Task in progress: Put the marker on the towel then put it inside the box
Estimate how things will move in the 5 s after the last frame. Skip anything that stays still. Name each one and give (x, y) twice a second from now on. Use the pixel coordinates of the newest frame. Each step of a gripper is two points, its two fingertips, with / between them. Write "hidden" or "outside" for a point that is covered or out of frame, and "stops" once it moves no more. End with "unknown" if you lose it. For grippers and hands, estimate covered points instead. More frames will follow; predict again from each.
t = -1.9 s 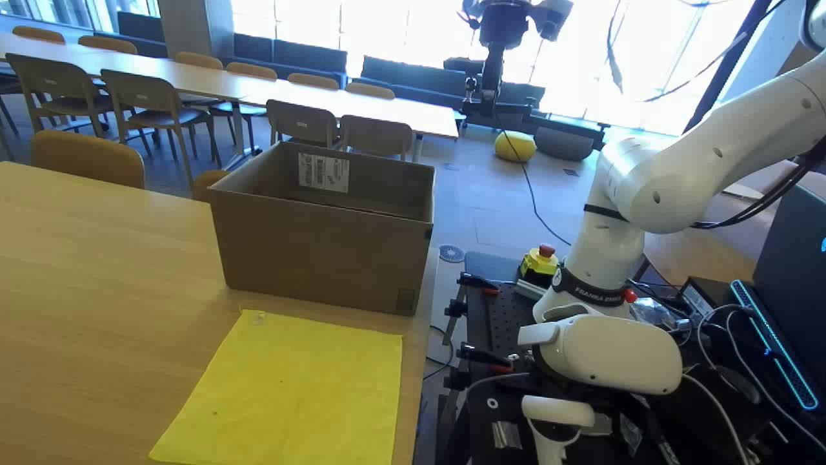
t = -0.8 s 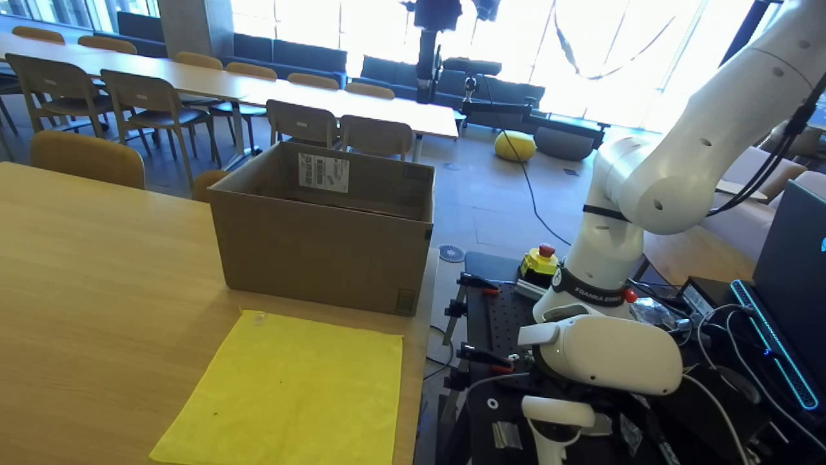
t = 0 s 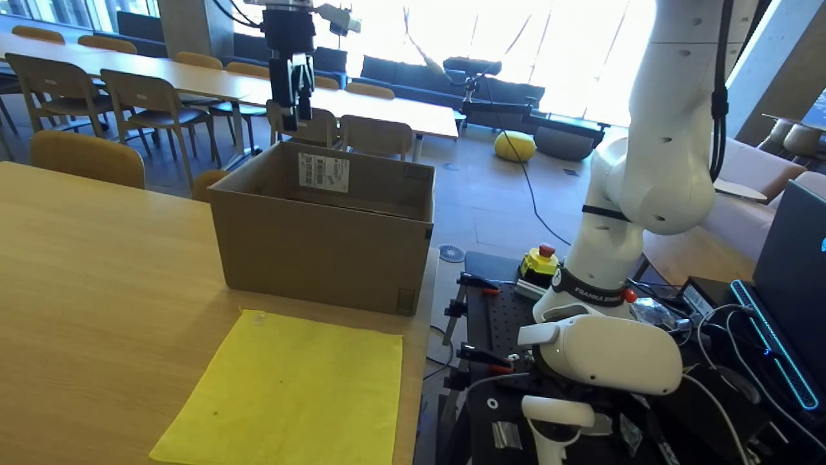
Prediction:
gripper: (306, 119)/(292, 130) (266, 153)/(255, 170) (243, 214)/(234, 240) (216, 280)/(201, 319) (204, 335)/(184, 384) (201, 410)/outside outside outside outside outside outside

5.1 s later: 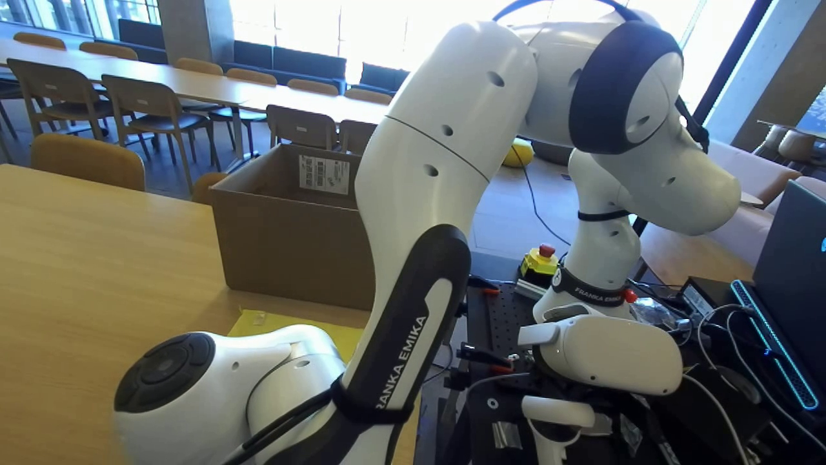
green Expo marker: hidden hidden hidden hidden (275, 406) (283, 360) (288, 368) (293, 376) (297, 382) stops
gripper: outside outside outside outside (272, 412)/(268, 424) (284, 355)/(280, 363) (292, 338)/(289, 346) (293, 353)/(290, 362) (297, 345)/(285, 375) (301, 330)/(280, 368) (326, 329)/(300, 361)

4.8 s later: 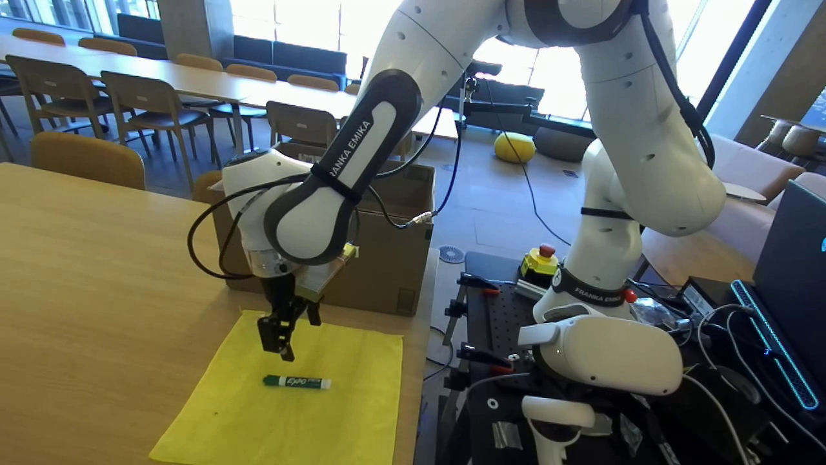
gripper: (314, 325)/(290, 359) (343, 344)/(316, 376) (381, 366)/(350, 396) (411, 378)/(376, 403) (427, 375)/(388, 391) (426, 360)/(386, 370) (419, 337)/(381, 343) (400, 322)/(362, 327) (382, 321)/(343, 329) (387, 335)/(347, 346) (393, 342)/(353, 356)

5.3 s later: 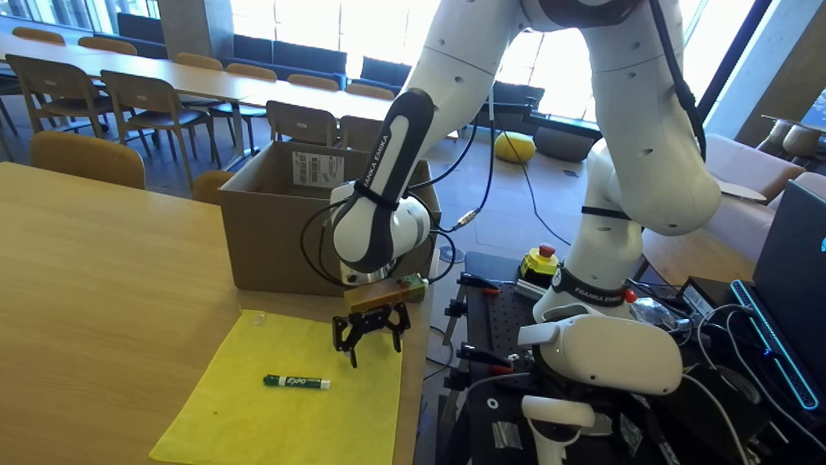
green Expo marker: (297, 382) (297, 382) (297, 382) (297, 382) (301, 381) (309, 382) (312, 377) (314, 370) (313, 362) (300, 353) (292, 356)
yellow towel: (296, 395) (296, 395) (296, 395) (296, 395) (299, 395) (304, 395) (305, 389) (305, 381) (304, 373) (288, 364) (279, 370)
gripper: (396, 351)/(357, 366) (402, 355)/(363, 370) (402, 356)/(362, 368) (402, 361)/(361, 372) (403, 371)/(366, 379) (399, 380)/(377, 385) (390, 380)/(387, 381) (380, 352)/(376, 353) (355, 313)/(351, 314) (312, 290)/(308, 291) (283, 318)/(279, 321)

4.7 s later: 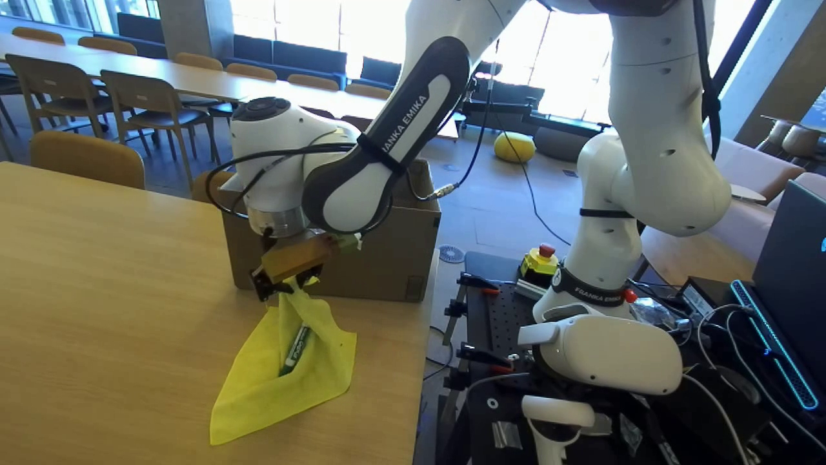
yellow towel: (281, 363) (278, 376) (275, 381) (272, 385) (270, 388) stops
gripper: (295, 295)/(291, 297) (277, 343)/(274, 346) (275, 370)/(272, 374) (258, 384)/(255, 388) (251, 402)/(248, 406) (245, 403)/(239, 410) (240, 388)/(207, 420) (244, 349)/(206, 391) (273, 332)/(262, 374) (261, 324)/(267, 364) (245, 332)/(253, 370)

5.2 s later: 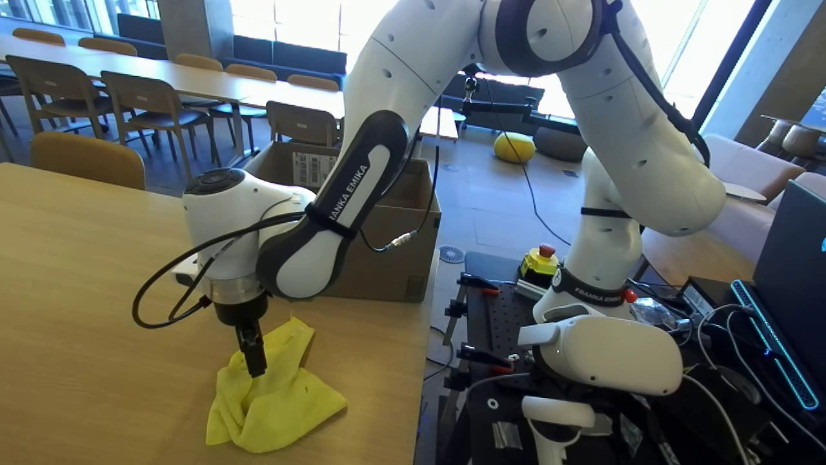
gripper: (247, 337)/(257, 373) (245, 349)/(259, 383) (252, 364)/(269, 397) (254, 356)/(266, 389) (254, 341)/(267, 374) (266, 354)/(284, 387) (276, 360)/(288, 397) (278, 370)/(292, 409) (275, 372)/(293, 409) (264, 377)/(285, 414) (261, 383)/(281, 421)

